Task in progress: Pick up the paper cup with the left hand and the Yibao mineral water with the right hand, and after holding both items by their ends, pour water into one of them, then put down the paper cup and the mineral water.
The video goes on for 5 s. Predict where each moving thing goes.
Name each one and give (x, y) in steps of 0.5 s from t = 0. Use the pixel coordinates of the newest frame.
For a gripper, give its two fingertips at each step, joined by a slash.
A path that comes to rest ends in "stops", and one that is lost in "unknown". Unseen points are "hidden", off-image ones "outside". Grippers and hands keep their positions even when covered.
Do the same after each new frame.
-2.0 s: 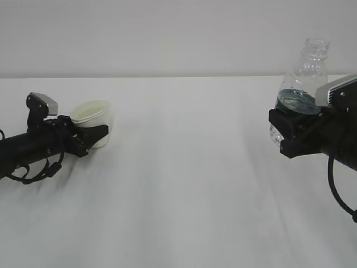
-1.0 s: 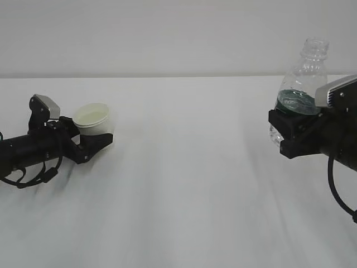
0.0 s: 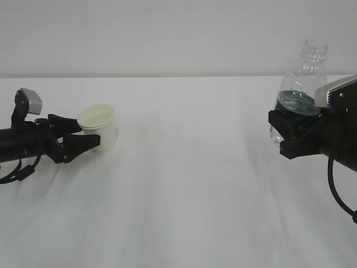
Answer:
clear water bottle with green label: (299, 98) (298, 99) (295, 105) (294, 110) (288, 111) (283, 112) (279, 116) (277, 123) stops
robot's left gripper: (86, 126)/(97, 139) (68, 120)/(79, 132) (40, 110)/(54, 120) (29, 92)/(43, 96) (24, 80)/(38, 83) (29, 80)/(42, 83) (29, 80)/(42, 83) (29, 80)/(42, 83) (29, 80)/(42, 83) (26, 78)/(39, 80) (18, 73)/(31, 71)
robot's right gripper: (272, 115)/(291, 107) (272, 117)/(290, 108) (269, 123)/(287, 115) (270, 128)/(288, 122) (265, 135)/(282, 130) (259, 129)/(276, 124) (258, 134)/(274, 129) (257, 136)/(275, 130) (251, 140)/(274, 133) (267, 143)/(293, 135) (279, 137)/(307, 129)

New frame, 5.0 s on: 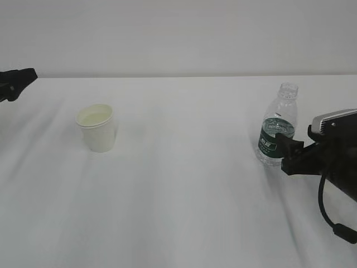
robot's left gripper: (20, 74)/(33, 72) (15, 75)/(25, 71) outside/(6, 105) outside outside outside stops
robot's right gripper: (278, 138)/(306, 130) (297, 148)/(327, 142) (311, 122)/(345, 117) (335, 92)/outside outside outside outside stops

